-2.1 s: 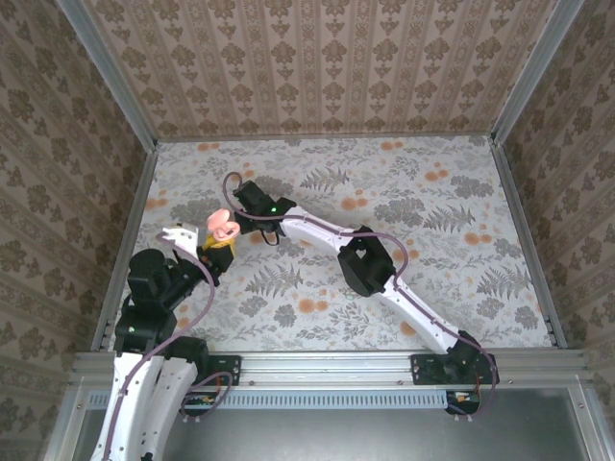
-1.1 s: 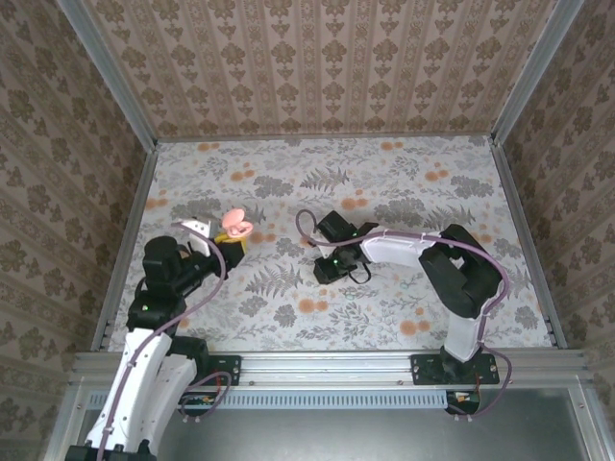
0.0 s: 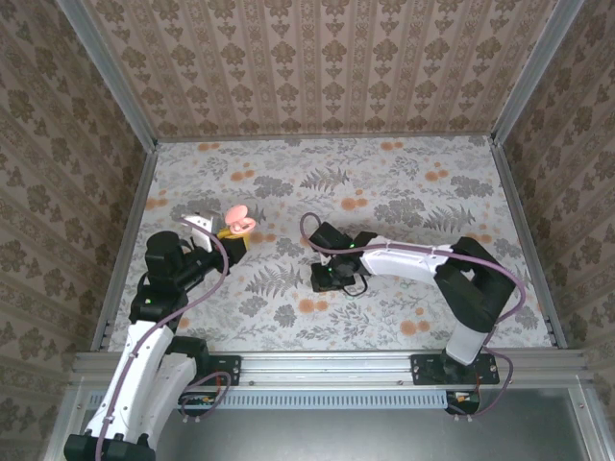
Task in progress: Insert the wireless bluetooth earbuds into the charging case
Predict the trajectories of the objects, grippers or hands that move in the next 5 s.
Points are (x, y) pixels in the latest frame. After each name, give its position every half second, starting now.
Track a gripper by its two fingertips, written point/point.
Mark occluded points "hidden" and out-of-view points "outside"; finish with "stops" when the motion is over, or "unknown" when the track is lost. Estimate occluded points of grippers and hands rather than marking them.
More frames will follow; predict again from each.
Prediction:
pink charging case: (239, 221) (243, 222) (247, 224) (247, 224) (263, 230) (277, 236) (277, 235) (277, 232) (286, 234) (290, 236) (291, 236)
robot's left gripper: (239, 232)/(246, 235) (242, 234)/(249, 237) (246, 235)/(253, 238) (246, 235)/(253, 238) (263, 242)/(269, 246) (274, 246)/(279, 250) (274, 246)/(279, 250) (274, 242)/(280, 246) (281, 241)/(286, 247) (288, 245)/(292, 252) (287, 244)/(292, 251)
robot's right gripper: (317, 286)/(322, 286) (336, 281)/(339, 281) (340, 267)/(343, 267) (333, 262)/(341, 262) (329, 269)/(339, 266) (329, 268)/(337, 266) (328, 271)/(333, 269) (337, 260)/(340, 259) (332, 223)/(335, 222) (307, 227)/(310, 226) (304, 231)/(307, 229)

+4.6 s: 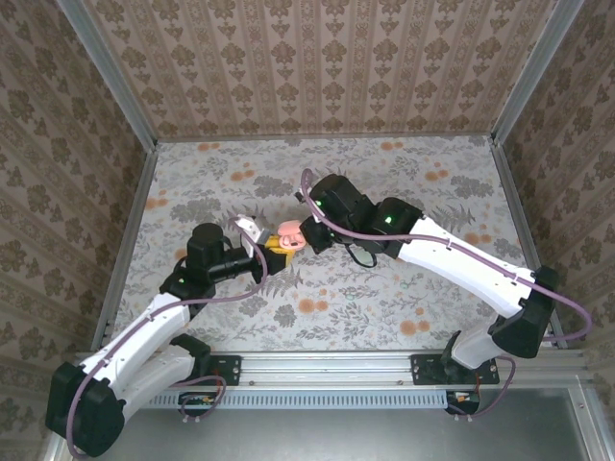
pink charging case: (291, 236) (291, 236) (291, 236) (290, 236) (290, 238) (290, 238) (290, 238) (289, 236) (288, 234) (283, 233) (277, 232)
robot's right gripper: (306, 228)/(309, 227) (303, 233)/(305, 232) (300, 236)/(303, 235) (299, 236)/(302, 234) (298, 238)/(301, 235) (296, 239)/(302, 235) (294, 241)/(301, 236) (292, 243)/(299, 238) (295, 234)/(306, 229) (307, 229)/(319, 228) (321, 229)/(331, 230)

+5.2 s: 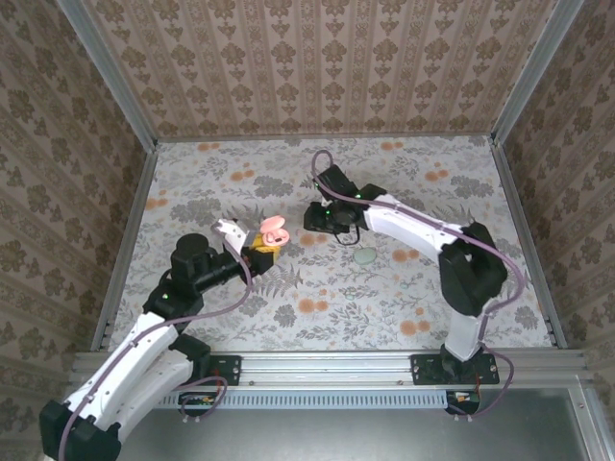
robot's left gripper: (271, 241)/(277, 247) (264, 247)/(270, 253) (262, 250)/(269, 256) (262, 249)/(268, 255) (263, 250)/(270, 256) (265, 248)/(272, 254) stops
robot's right gripper: (308, 225)/(318, 226) (288, 227)/(296, 228) (292, 231)/(297, 230) (296, 227)/(302, 226) (307, 217)/(315, 217) (321, 207)/(328, 210) (336, 203)/(341, 208) (337, 204)/(344, 206) (326, 217)/(334, 219) (328, 203)/(334, 204) (336, 212)/(339, 213)

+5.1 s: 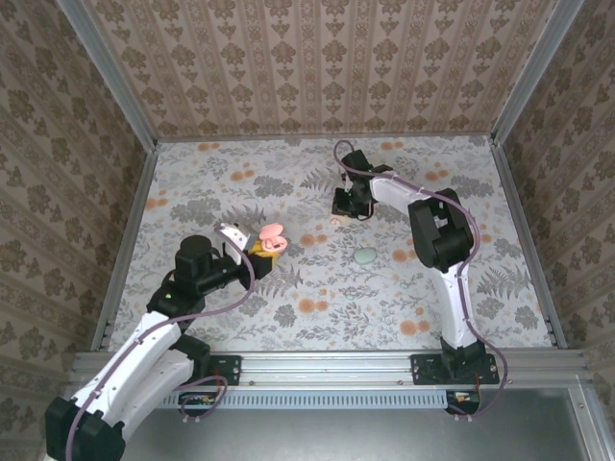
pink earbud: (334, 222) (334, 226) hidden (336, 230) (333, 229) (331, 230) (330, 231) (329, 232) (329, 233) hidden (284, 228)
robot's right gripper: (336, 214)/(340, 215) (336, 222)/(339, 223) (339, 235)/(342, 236) (343, 244)/(346, 246) (329, 226)/(337, 229) (325, 229)/(335, 231) (325, 228)/(334, 230) (327, 229)/(334, 230) (327, 231)/(331, 231) (305, 207)/(308, 207) (285, 225)/(287, 224)

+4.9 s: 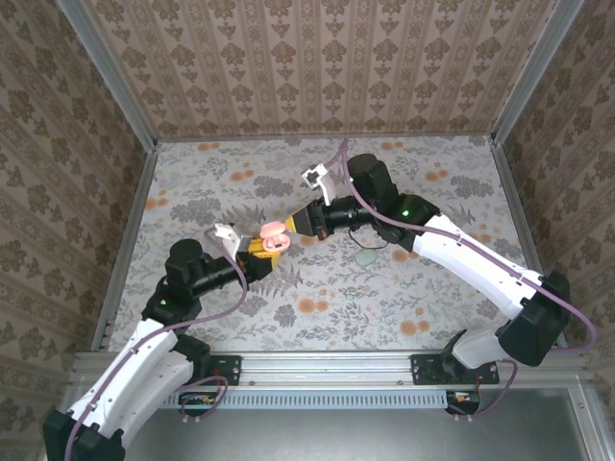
pink earbud: (284, 227) (281, 231) (278, 235) (277, 238) (274, 238) (271, 238) (272, 240) hidden hidden (275, 241) (272, 240)
robot's right gripper: (288, 222)/(289, 221) (282, 231)/(283, 229) (280, 234)/(281, 232) (279, 239)/(284, 234) (277, 238)/(284, 231) (273, 238)/(282, 231) (273, 239)/(284, 232) (273, 238)/(285, 234) (273, 231)/(288, 228) (271, 228)/(287, 226) (271, 226)/(287, 225)

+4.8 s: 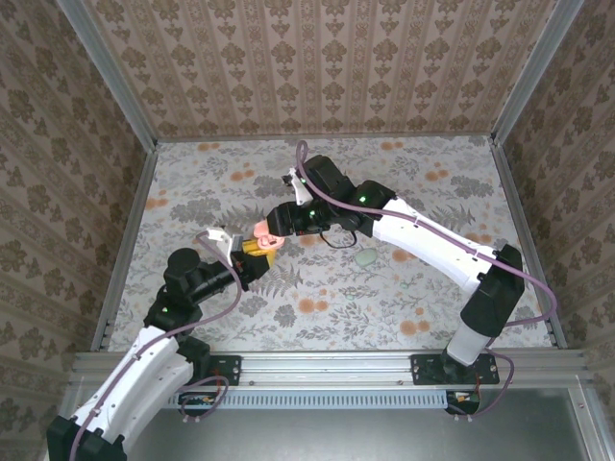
robot's right gripper: (271, 226)/(287, 225) (278, 217)/(294, 218) (280, 224)/(295, 227) (275, 233)/(289, 235) (274, 232)/(287, 234) (272, 234)/(284, 236) (266, 234)/(278, 236) (267, 236)/(277, 237) (272, 239)/(276, 239) (279, 238)/(282, 237) (283, 250)/(285, 248)

